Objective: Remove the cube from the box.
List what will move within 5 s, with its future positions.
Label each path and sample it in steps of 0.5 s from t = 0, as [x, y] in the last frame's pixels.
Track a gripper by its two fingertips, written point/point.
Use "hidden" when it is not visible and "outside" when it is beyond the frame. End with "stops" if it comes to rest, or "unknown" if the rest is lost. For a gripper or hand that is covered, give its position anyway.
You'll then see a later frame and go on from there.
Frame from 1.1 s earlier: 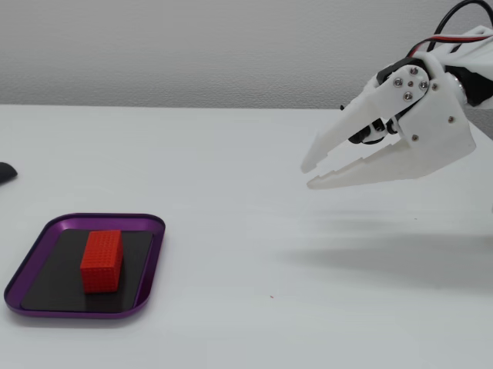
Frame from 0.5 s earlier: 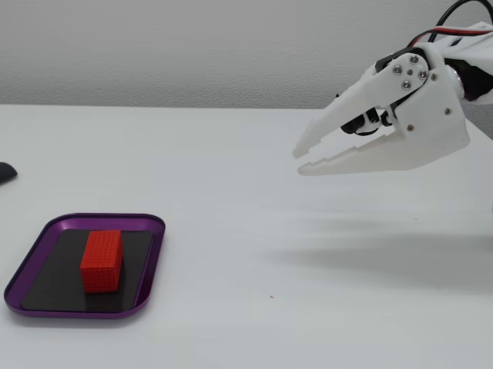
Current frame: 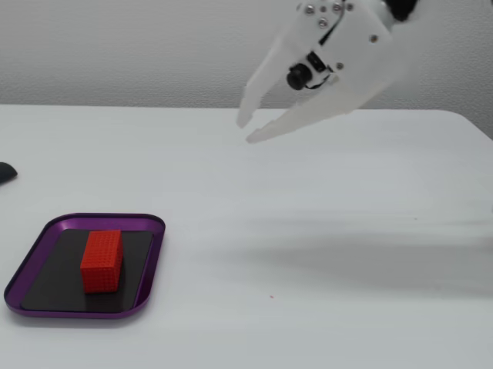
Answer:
red block: [102, 261] [102, 261] [104, 261] [122, 263] [111, 263] [157, 221] [204, 178] [252, 169] [286, 203] [293, 231] [287, 254]
white robot gripper: [240, 125]/[248, 140] [117, 182]/[169, 209] [61, 232]/[151, 265] [101, 250]/[146, 265] [93, 245]/[131, 260] [144, 199]/[179, 219] [194, 152]/[228, 178] [245, 140]/[276, 169] [281, 176]/[309, 203] [290, 200]/[316, 224] [285, 195]/[311, 224]

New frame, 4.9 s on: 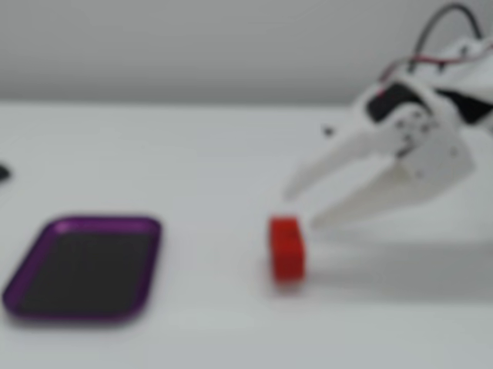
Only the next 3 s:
red block: [287, 249] [287, 275] stops
white robot gripper: [287, 198]/[311, 224] [277, 184]/[310, 221] [266, 108]/[294, 156] [288, 169]/[314, 201] [306, 193]/[312, 206] [308, 211]/[314, 223] [307, 214]/[314, 227]

